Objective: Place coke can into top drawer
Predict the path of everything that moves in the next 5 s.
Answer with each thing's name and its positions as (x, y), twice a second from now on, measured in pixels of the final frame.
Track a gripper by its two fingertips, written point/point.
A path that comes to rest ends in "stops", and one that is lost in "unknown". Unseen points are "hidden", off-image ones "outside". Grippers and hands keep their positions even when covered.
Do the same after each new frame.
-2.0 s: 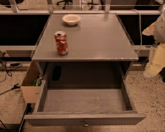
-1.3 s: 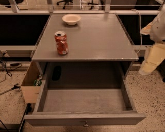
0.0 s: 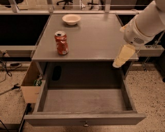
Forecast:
robot gripper: (115, 66)/(121, 30) (113, 63)/(121, 28) (107, 57)/(118, 25) (98, 50)/(109, 21) (90, 48)/(101, 21) (83, 47)/(93, 22) (77, 48)/(85, 23) (70, 50)/(76, 24) (67, 51)/(72, 25) (66, 56)/(71, 30) (66, 58)/(71, 34)

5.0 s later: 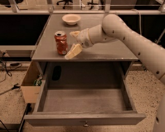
red coke can: (61, 43) (61, 43) (61, 43) (61, 43) (61, 43) (60, 43) (59, 44) (56, 44) (56, 44) (57, 42) (60, 40)
robot gripper: (66, 58)/(71, 34) (66, 57)/(71, 34) (64, 56)/(71, 34) (62, 55)/(70, 33) (58, 54)/(67, 32) (53, 56)/(61, 35) (51, 55)/(59, 37) (51, 52)/(55, 41) (52, 51)/(55, 41) (53, 49)/(56, 40) (55, 49)/(59, 39)

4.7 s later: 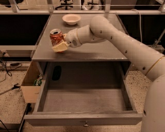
red coke can: (57, 41) (61, 40) (64, 39) (67, 39) (67, 42) (67, 46) (73, 54) (80, 63) (84, 70) (89, 76) (89, 79)
robot gripper: (53, 49)/(56, 39) (56, 48)/(60, 39) (60, 48)/(63, 38) (62, 49)/(66, 39) (63, 54)/(67, 43) (63, 58)/(67, 47) (69, 66)/(73, 54) (76, 75)/(79, 61) (81, 80)/(84, 66) (85, 86)/(88, 71) (85, 88)/(88, 74)

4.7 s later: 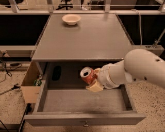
red coke can: (91, 78) (89, 79) (87, 81) (85, 82) (86, 85) (86, 87) (85, 88) (84, 88) (81, 88) (77, 89) (76, 90)
robot gripper: (87, 88)/(89, 73) (85, 88)/(87, 74) (82, 89)/(85, 75) (81, 90)/(84, 77) (81, 94)/(84, 80) (81, 96)/(84, 83) (80, 96)/(84, 83) (79, 96)/(83, 83) (76, 96)/(80, 83) (72, 97)/(76, 84) (71, 98)/(75, 85)

